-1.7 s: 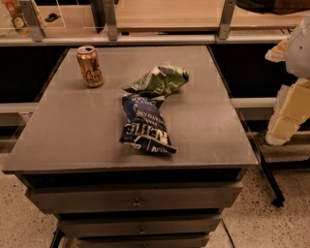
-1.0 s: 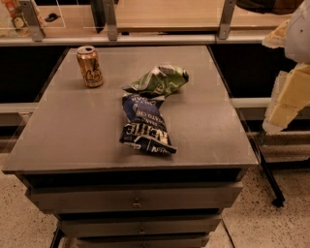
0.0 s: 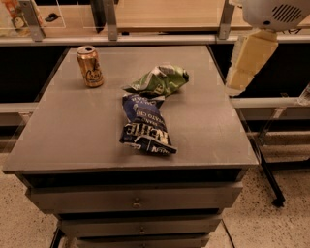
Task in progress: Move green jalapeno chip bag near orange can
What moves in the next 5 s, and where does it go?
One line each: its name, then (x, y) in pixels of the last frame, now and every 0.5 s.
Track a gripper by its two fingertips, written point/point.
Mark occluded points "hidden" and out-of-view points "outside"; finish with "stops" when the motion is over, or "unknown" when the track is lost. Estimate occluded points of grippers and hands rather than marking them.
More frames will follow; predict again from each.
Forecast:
robot gripper: (232, 93)/(230, 2) (222, 89)/(227, 8) (219, 88)/(226, 10) (214, 93)/(220, 16) (202, 107)/(203, 31) (192, 109)/(188, 40) (182, 111)/(172, 49) (174, 108)/(171, 51) (173, 104)/(174, 51) (173, 101)/(171, 55) (170, 100)/(162, 64)

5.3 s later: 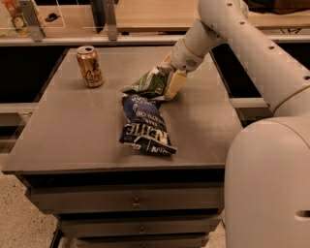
green jalapeno chip bag: (156, 82) (156, 81) (156, 78) (155, 74) (151, 73) (146, 73) (141, 71) (132, 74) (122, 77) (113, 78) (105, 79)
robot gripper: (168, 98)/(159, 68) (166, 94)/(159, 71) (164, 90)/(159, 70) (163, 86)/(158, 67) (158, 86)/(154, 67) (151, 88)/(149, 68) (144, 85)/(142, 67) (136, 89)/(135, 70) (126, 92)/(126, 73) (117, 93)/(117, 74) (110, 94)/(110, 74)

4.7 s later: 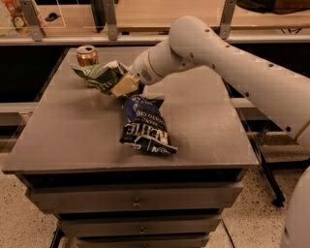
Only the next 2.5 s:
green jalapeno chip bag: (109, 79) (103, 79) (97, 80) (92, 81) (92, 83) (91, 85)
robot gripper: (114, 93)/(114, 74) (108, 94)/(108, 74) (102, 94)/(102, 75) (97, 95)/(97, 75) (95, 97)/(95, 77) (93, 99)/(93, 78)

